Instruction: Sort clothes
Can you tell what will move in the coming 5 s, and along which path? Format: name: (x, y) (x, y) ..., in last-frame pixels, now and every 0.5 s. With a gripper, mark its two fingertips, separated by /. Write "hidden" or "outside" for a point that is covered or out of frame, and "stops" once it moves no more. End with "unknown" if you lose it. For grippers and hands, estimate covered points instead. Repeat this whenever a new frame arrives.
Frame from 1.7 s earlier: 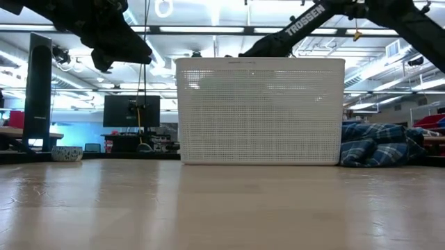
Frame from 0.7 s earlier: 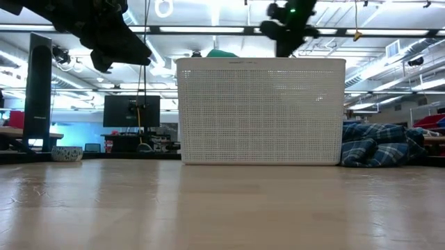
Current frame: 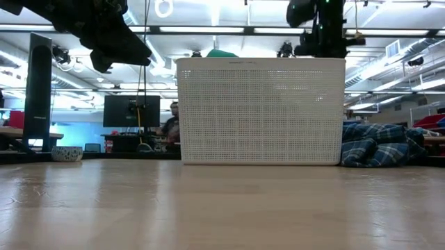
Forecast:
white perforated basket: (261, 111) (235, 111) (209, 110) (183, 110) stops
blue plaid garment: (350, 144) (350, 144) (350, 144) (350, 144) (349, 145) (348, 146) (316, 99) (284, 53) (258, 15) hidden hidden
green garment: (229, 85) (203, 85) (178, 85) (152, 85) (152, 85) (152, 85) (152, 85) (152, 85) (152, 85) hidden hidden
robot's left gripper: (150, 63)/(151, 55) (150, 63)/(151, 55) (148, 66)/(149, 58) (148, 66)/(149, 59) (149, 65)/(150, 58) (149, 65)/(150, 58) (160, 49)/(162, 40) stops
robot's right gripper: (328, 79)/(332, 79) (291, 101)/(291, 101) (318, 104)/(320, 104) (339, 103)/(348, 101) (338, 129)/(353, 129) (333, 164)/(353, 162) (316, 157)/(319, 157) (288, 45)/(290, 46) outside (198, 73)/(200, 73) (197, 107)/(205, 110)

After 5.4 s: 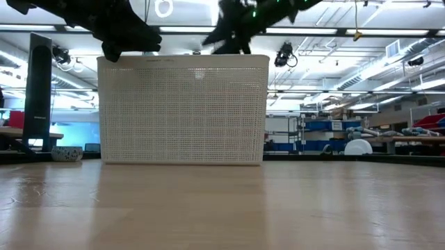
white perforated basket: (183, 110) (183, 110) (184, 109) (185, 109) (186, 108) (186, 108) (186, 108) (186, 108) (192, 109) (201, 110) (207, 110)
robot's left gripper: (161, 49)/(162, 42) (162, 45)/(163, 37) (162, 45)/(163, 37) (162, 45)/(162, 37) (164, 41)/(164, 32) (163, 42)/(163, 34) (129, 80)/(129, 73) (114, 81)/(112, 72) (110, 111)/(110, 106) (135, 81)/(128, 72) (133, 79)/(125, 71)
robot's right gripper: (203, 47)/(210, 57) (196, 47)/(197, 47) (183, 118)/(184, 118) (186, 126)/(186, 126) (209, 51)/(209, 51) (286, 16)/(286, 16) (319, 36)/(319, 37) (325, 99)/(325, 100) (317, 94)/(317, 94) (313, 88)/(313, 88) (317, 83)/(317, 83)

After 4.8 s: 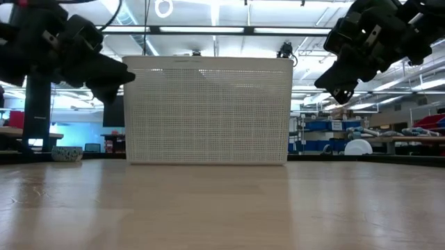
robot's left gripper: (135, 77)/(128, 69) (131, 80)/(124, 71) (113, 63)/(105, 54) (111, 64)/(103, 55) (111, 64)/(103, 55) (111, 64)/(102, 55) (111, 64)/(102, 55) (111, 64)/(102, 55) (116, 69)/(110, 63) (117, 65)/(111, 60) (118, 56)/(111, 50)
robot's right gripper: (316, 85)/(315, 85) (321, 70)/(321, 70) (337, 69)/(337, 70) (335, 86)/(335, 86) (338, 80)/(337, 80) (345, 68)/(345, 68) (357, 57)/(357, 58) (357, 60)/(356, 60) (357, 60)/(356, 60) (356, 60)/(356, 61) (360, 90)/(360, 90)

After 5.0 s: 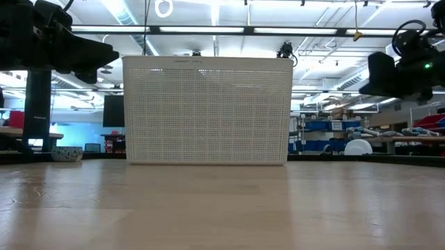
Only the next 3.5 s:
robot's right gripper: (360, 90)/(360, 90) (355, 89)/(355, 89) (355, 89)/(355, 89) (346, 92)/(346, 92) stops

